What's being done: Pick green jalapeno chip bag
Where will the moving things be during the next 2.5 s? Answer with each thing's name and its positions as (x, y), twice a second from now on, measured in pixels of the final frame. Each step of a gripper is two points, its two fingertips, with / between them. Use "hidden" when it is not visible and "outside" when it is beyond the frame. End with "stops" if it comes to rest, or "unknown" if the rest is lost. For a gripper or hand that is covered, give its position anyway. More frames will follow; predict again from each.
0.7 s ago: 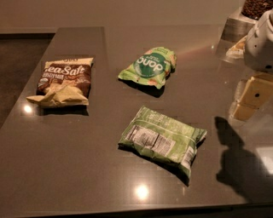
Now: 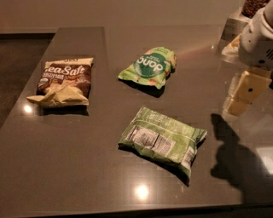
robot gripper: (227, 117)/(221, 56) (209, 103)/(217, 49) (191, 89)/(212, 43) (171, 77)/(204, 37) (154, 72)/(188, 36) (143, 70)/(178, 36)

